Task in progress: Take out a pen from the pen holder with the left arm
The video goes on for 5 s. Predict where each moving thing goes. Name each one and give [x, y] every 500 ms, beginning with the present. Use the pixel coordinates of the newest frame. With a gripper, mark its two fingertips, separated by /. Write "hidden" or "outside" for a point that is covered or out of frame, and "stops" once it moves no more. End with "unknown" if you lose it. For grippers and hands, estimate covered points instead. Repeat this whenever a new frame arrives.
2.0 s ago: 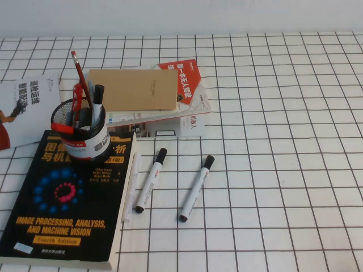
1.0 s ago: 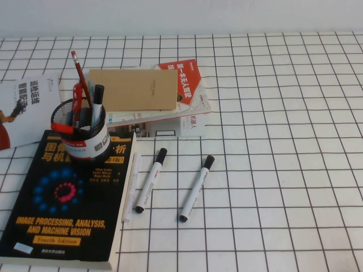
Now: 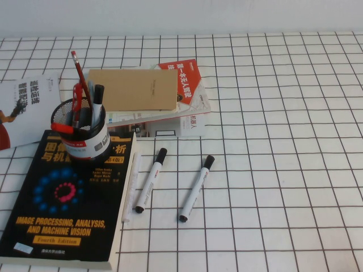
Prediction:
red-capped black marker pen: [76, 134] [76, 134] [76, 134] [76, 134] [76, 134] [77, 133] [75, 128] [67, 113] [81, 137] [94, 162] [146, 181]
black robot gripper: outside outside outside outside [35, 112]/[70, 114] [48, 110]/[70, 112] [55, 105]/[67, 107] [46, 92]/[58, 94] [69, 108]/[78, 113] [93, 123]/[99, 132] [154, 141]/[158, 149]

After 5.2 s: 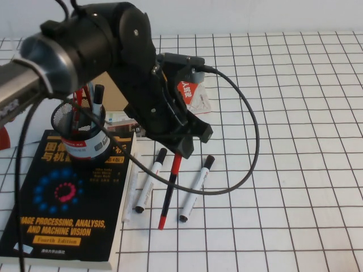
red-capped black marker pen: [170, 188] [170, 189] [168, 186] [173, 184] [179, 184] stops
black robot gripper: [183, 149]/[186, 156] [183, 152]/[189, 158] [176, 151]/[183, 154] [172, 150]/[183, 149] [165, 146]/[180, 144] [141, 147]/[159, 148] [109, 155]/[130, 159] [89, 159]/[113, 165] outside outside outside

